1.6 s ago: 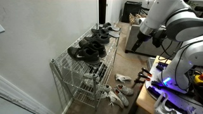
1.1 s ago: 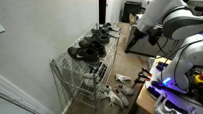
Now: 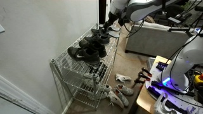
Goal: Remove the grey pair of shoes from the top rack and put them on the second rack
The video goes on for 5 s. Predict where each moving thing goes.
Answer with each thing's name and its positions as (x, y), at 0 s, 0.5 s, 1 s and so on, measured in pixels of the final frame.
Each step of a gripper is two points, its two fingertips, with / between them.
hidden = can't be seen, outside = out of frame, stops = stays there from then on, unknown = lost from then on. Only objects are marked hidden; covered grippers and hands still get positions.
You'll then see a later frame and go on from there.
gripper: (111, 25)/(106, 30) (110, 24)/(104, 30) (110, 23)/(104, 28) (108, 21)/(102, 25) (108, 27)/(104, 32) (109, 30)/(106, 35) (109, 30)/(106, 35) (108, 34)/(106, 39) (107, 32)/(105, 37) (106, 32)/(104, 37) (106, 37)/(104, 40)

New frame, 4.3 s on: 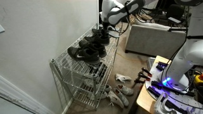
dark grey sneaker: (98, 39) (98, 40) (99, 39) (101, 39) (103, 38) (113, 36) (128, 38) (136, 40) (132, 44) (128, 48) (128, 51)
dark grey sneaker: (101, 33) (101, 33) (101, 33) (102, 32) (104, 32) (113, 31) (126, 32) (133, 35) (129, 39) (126, 42) (126, 45)
gripper: (106, 30)/(104, 36) (106, 36)/(104, 40) (106, 37)/(105, 39) (107, 37)/(107, 38) (109, 36)/(109, 36) (121, 32)/(121, 32) (137, 31)/(136, 32) (146, 34)/(145, 34) (135, 40)/(135, 41) (134, 42)/(133, 43) (134, 44)/(134, 45)

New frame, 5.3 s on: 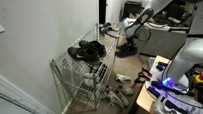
dark grey sneaker: (128, 52) (124, 53) (120, 53) (117, 52) (117, 53) (117, 56) (115, 58) (113, 56) (111, 56) (109, 56) (108, 55)
dark grey sneaker: (126, 47) (123, 47) (121, 47) (118, 46) (118, 47) (117, 50) (116, 51) (114, 49) (113, 49) (111, 50) (109, 50)
gripper: (134, 48)/(133, 49) (132, 49)/(132, 50) (126, 51)/(126, 52) (124, 50)/(123, 51) (123, 51)/(123, 52) (123, 55)/(123, 56) (120, 57)/(119, 58) (118, 55)/(118, 56) (116, 54)/(115, 55) (113, 53)/(112, 54) (114, 51)/(112, 54)

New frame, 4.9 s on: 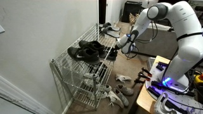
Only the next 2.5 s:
gripper: (113, 51)/(112, 54) (115, 49)/(112, 53) (118, 49)/(115, 52) (124, 49)/(122, 53) (129, 48)/(127, 52) unknown

